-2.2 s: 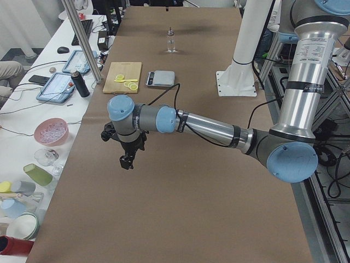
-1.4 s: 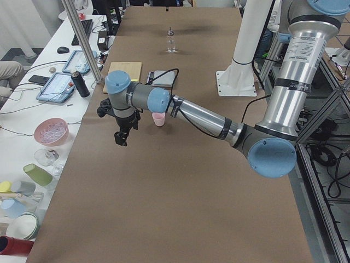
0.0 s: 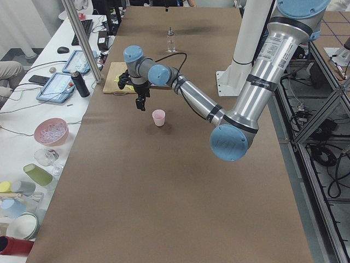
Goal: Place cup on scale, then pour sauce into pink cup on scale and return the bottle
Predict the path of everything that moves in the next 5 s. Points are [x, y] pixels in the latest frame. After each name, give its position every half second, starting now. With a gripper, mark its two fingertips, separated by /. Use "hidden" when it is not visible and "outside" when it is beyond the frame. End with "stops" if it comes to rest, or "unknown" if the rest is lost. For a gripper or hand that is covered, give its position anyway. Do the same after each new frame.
pink cup: [159, 118] [159, 118] [159, 118] [159, 118] [159, 118] [159, 118] [159, 115] [159, 106] [159, 88] [159, 73] [162, 67]
robot's left gripper: [145, 112]/[149, 99] [144, 118]/[149, 106] [148, 123]/[153, 111] [151, 123]/[155, 114] [154, 123]/[158, 115] [155, 123]/[158, 116] [157, 121]/[158, 120] [157, 110]/[157, 109] [156, 87]/[156, 87] [162, 72]/[162, 72] [165, 66]/[165, 66]

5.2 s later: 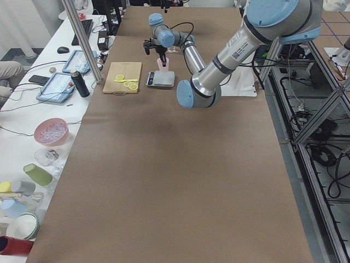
robot's left gripper: [164, 67]/[164, 67] [163, 70]/[163, 70] [165, 72]/[165, 72] [165, 72]/[165, 71] [162, 73]/[161, 63] [155, 79]/[156, 69] [144, 91]/[148, 80] [142, 94]/[146, 83] stops
robot's right gripper: [165, 11]/[162, 7] [165, 12]/[162, 8] [166, 12]/[162, 8] [166, 13]/[163, 9] [168, 14]/[164, 10] [172, 14]/[168, 10] [174, 13]/[169, 11] [177, 13]/[171, 9] [177, 14]/[170, 10] [175, 21]/[168, 18] [176, 23]/[169, 20]

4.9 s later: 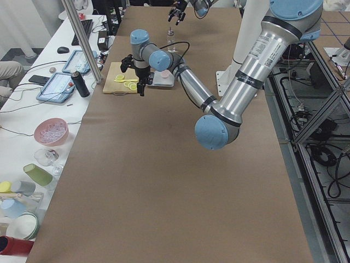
robot's right gripper: [175, 23]/[168, 20] [180, 23]/[173, 20] [181, 27]/[174, 23] [181, 28]/[174, 23] [182, 31]/[175, 27] [182, 34]/[175, 29] [181, 38]/[174, 33] [180, 39]/[173, 34] [180, 38]/[173, 34] [179, 39]/[172, 35] [176, 42]/[170, 37]

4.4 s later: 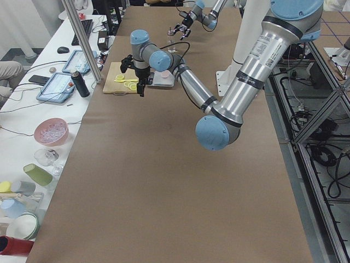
robot's right gripper: [179, 39]/[172, 34] [177, 41]/[170, 36] [176, 42]/[169, 38] [175, 43]/[169, 39] [175, 44]/[168, 40] [173, 45]/[167, 40] [172, 45]/[165, 40] stops

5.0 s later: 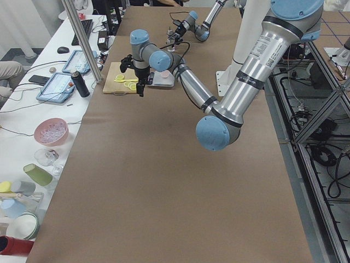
clear glass sauce bottle: [171, 41] [170, 40] [169, 40] [169, 39] [168, 37] [166, 36] [163, 37] stops
robot's left gripper: [142, 96]/[146, 85] [142, 96]/[146, 85] [142, 96]/[147, 85] [142, 96]/[146, 85] [142, 96]/[146, 85] [142, 96]/[146, 85] [143, 99]/[148, 87] [142, 106]/[148, 95] [140, 116]/[149, 104] [141, 124]/[150, 113] [140, 131]/[151, 119]
robot's right gripper: [170, 45]/[165, 42] [170, 45]/[165, 42] [169, 45]/[164, 42] [168, 43]/[163, 39] [166, 40]/[161, 36] [165, 39]/[161, 34] [162, 41]/[158, 35] [160, 44]/[156, 37] [161, 43]/[156, 36] [162, 41]/[158, 33] [162, 41]/[158, 33]

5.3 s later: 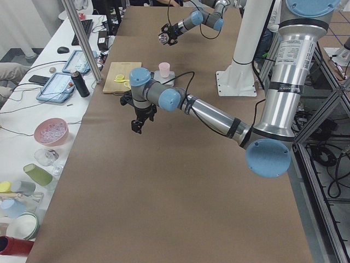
clear glass sauce bottle: [164, 38] [162, 41] [161, 44] [160, 46] [161, 46] [161, 47] [160, 47] [159, 47] [160, 47] stops

